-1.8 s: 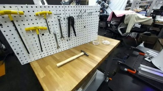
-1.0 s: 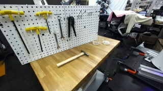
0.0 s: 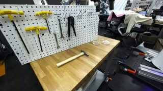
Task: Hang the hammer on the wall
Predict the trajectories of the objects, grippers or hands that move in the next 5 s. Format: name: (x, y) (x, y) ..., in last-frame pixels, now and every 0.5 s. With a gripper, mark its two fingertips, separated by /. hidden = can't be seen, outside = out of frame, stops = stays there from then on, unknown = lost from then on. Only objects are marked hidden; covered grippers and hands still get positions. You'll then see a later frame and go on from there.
gripper: (110, 11)/(98, 12) (102, 21)/(89, 24) (99, 23)/(85, 25) (86, 32)/(74, 32) (84, 33)/(72, 32) (85, 37)/(74, 36) (84, 43)/(75, 41) (85, 47)/(77, 45) (85, 49)/(76, 47) (83, 54)/(75, 52) (80, 56)/(73, 54)

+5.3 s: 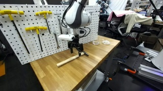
wooden-handled hammer: (73, 58) (73, 58) (73, 58) (73, 58) (73, 56) (79, 55) (85, 54) (84, 46) (84, 43) (85, 41) (87, 41)
gripper: (80, 55)/(73, 53) (80, 57)/(73, 55) (80, 58)/(73, 56) (78, 58)/(73, 56) (75, 57)/(73, 56) (82, 54)/(80, 53) (88, 53)/(85, 53) (85, 46)/(83, 46) (87, 45)/(84, 45) (87, 41)/(84, 41) (90, 40)/(87, 40)

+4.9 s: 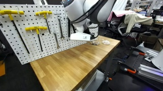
wooden-handled hammer: (87, 41) (87, 40) (87, 40) (88, 40) (88, 36) (88, 30) (89, 28) (89, 28) hidden hidden hidden
gripper: (90, 41)/(87, 41) (88, 38)/(86, 37) (90, 38)/(87, 38) (91, 39)/(88, 39) (89, 36)/(86, 36) (87, 28)/(84, 28) (89, 27)/(85, 27) (88, 26)/(84, 26) (90, 18)/(85, 18) (91, 12)/(87, 12) (84, 2)/(79, 2)

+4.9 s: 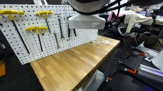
wooden-handled hammer: hidden hidden hidden (81, 22) (82, 23) (83, 23) (83, 21) (83, 23) (82, 25) stops
gripper: (86, 5)/(82, 5) (82, 2)/(77, 2) (84, 5)/(80, 5) (85, 10)/(80, 11) (85, 10)/(81, 11) (86, 12)/(83, 13) (87, 15)/(83, 16) (87, 17)/(83, 18) (89, 16)/(79, 18) (90, 16)/(79, 18) (96, 18)/(84, 20)

